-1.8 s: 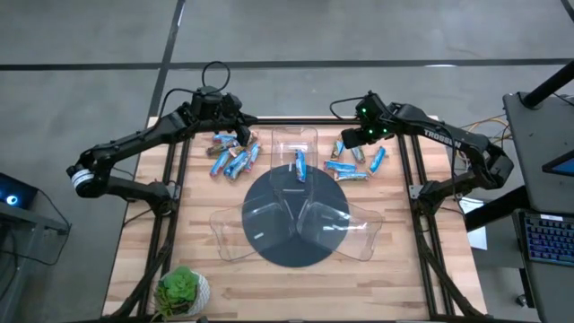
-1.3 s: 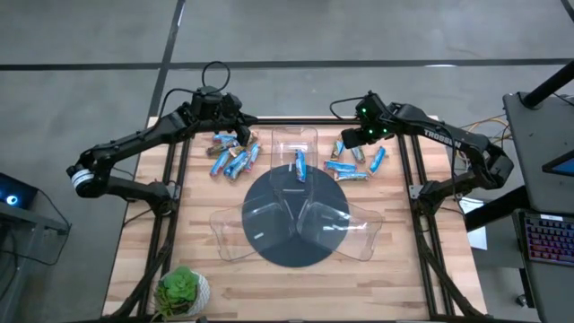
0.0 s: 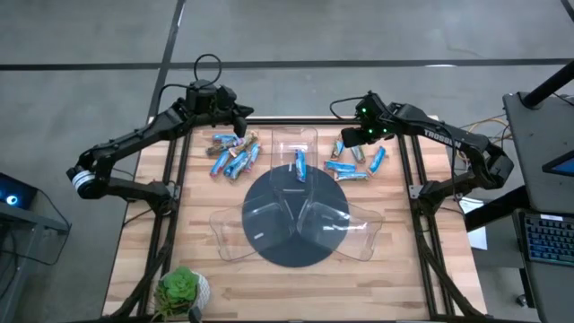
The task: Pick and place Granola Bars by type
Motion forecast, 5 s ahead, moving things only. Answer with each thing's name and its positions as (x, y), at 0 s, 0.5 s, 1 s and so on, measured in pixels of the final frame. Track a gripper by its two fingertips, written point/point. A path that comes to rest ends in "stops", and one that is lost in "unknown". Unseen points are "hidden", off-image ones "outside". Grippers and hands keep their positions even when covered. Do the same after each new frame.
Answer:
robot's left gripper: (253, 109)/(253, 109) (253, 109)/(253, 109) (254, 111)/(254, 111) (254, 111)/(254, 111) (254, 112)/(254, 112) (254, 115)/(254, 115) (254, 115)/(254, 115) (254, 115)/(254, 115) (253, 115)/(253, 115) (250, 127)/(252, 130) (243, 133)/(249, 141)
robot's right gripper: (354, 141)/(354, 141) (354, 140)/(354, 140) (359, 149)/(359, 149) (375, 151)/(375, 151) (373, 155)/(376, 155) (374, 156)/(384, 157) (371, 156)/(381, 157) (370, 153)/(377, 154) (351, 153)/(351, 153) (348, 155)/(348, 155) (341, 161)/(341, 161)

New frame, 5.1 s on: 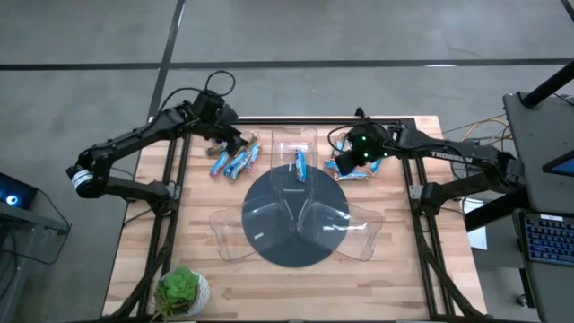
light blue and brown granola bar: (239, 168) (239, 168) (239, 168) (239, 168) (239, 168) (239, 169) (237, 169) (236, 167) (258, 154) (287, 151) (305, 172)
robot's left gripper: (241, 134)/(248, 142) (240, 148)/(246, 158) (239, 153)/(246, 162) (239, 158)/(246, 167) (240, 164)/(247, 173) (240, 167)/(245, 174) (241, 169)/(243, 172) (236, 169)/(237, 171) (259, 150)/(261, 153) (294, 151)/(294, 154) (311, 170)/(311, 173)
robot's right gripper: (338, 162)/(338, 162) (334, 146)/(334, 146) (336, 149)/(336, 149) (336, 149)/(336, 149) (336, 149)/(336, 149) (336, 150)/(336, 150) (336, 150)/(336, 150) (336, 150)/(336, 150) (338, 149)/(338, 149) (362, 148)/(362, 148) (374, 146)/(374, 146)

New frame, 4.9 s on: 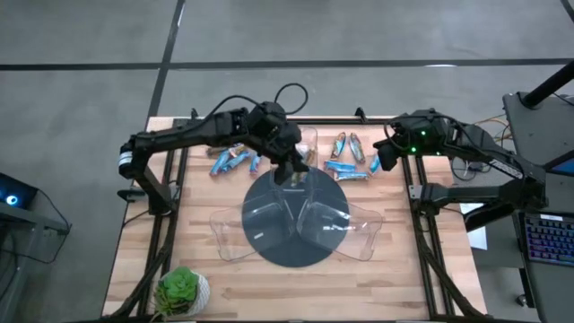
light blue and brown granola bar: (303, 168) (314, 188) (317, 198) (320, 208) (322, 215) (326, 223) stops
robot's left gripper: (308, 166)/(309, 169) (318, 188)/(319, 191) (327, 201)/(328, 203) (325, 214)/(327, 216) (324, 215)/(326, 217) (321, 217)/(325, 220) (321, 218)/(325, 221) (324, 207)/(324, 207) (310, 169)/(310, 169) (294, 158)/(294, 158) (270, 152)/(270, 152)
robot's right gripper: (374, 145)/(374, 145) (372, 146)/(372, 146) (371, 146)/(371, 146) (371, 147)/(371, 147) (371, 147)/(371, 147) (371, 147)/(371, 147) (372, 147)/(372, 147) (371, 147)/(371, 147) (371, 147)/(371, 147) (370, 147)/(370, 147) (362, 145)/(362, 145)

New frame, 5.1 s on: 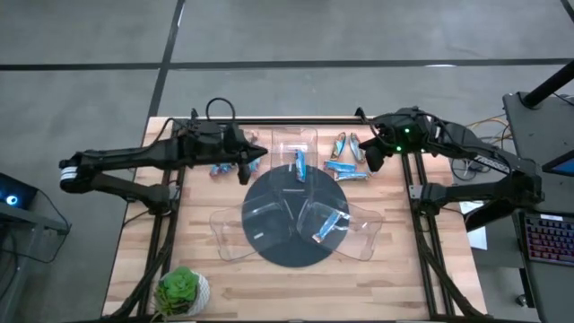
robot's right gripper: (359, 147)/(359, 147) (350, 155)/(350, 155) (355, 167)/(355, 167) (360, 162)/(360, 162) (360, 170)/(360, 170) (359, 177)/(359, 175) (358, 182)/(359, 174) (356, 183)/(356, 174) (355, 183)/(355, 176) (355, 181)/(355, 178) (355, 178)/(355, 177)

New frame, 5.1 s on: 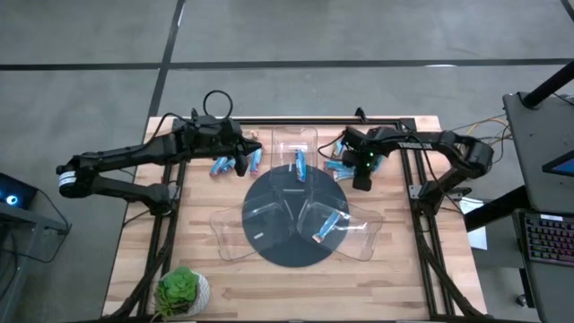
light blue and brown granola bar: (351, 174) (346, 158) (344, 164) (342, 183) (345, 190) (344, 200) (343, 211) (342, 221) (344, 230) (345, 238) (343, 242)
robot's right gripper: (356, 178)/(356, 176) (350, 162)/(351, 160) (350, 171)/(350, 169) (350, 194)/(351, 192) (352, 200)/(353, 199) (356, 208)/(358, 207) (344, 219)/(346, 219) (353, 235)/(354, 234) (355, 240)/(356, 239) (356, 248)/(359, 245) (347, 236)/(352, 232)

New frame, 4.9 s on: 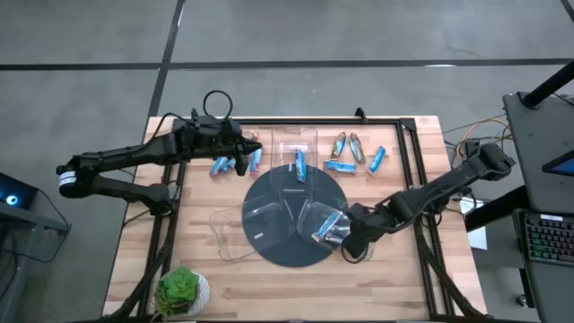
robot's left gripper: (261, 144)/(261, 144) (261, 145)/(261, 145) (261, 145)/(261, 145) (261, 145)/(261, 145) (260, 133)/(260, 133) (253, 120)/(253, 120) stops
robot's right gripper: (351, 244)/(356, 239) (353, 206)/(357, 202) (358, 171)/(363, 167) (358, 159)/(361, 156) (353, 149)/(353, 149) stops

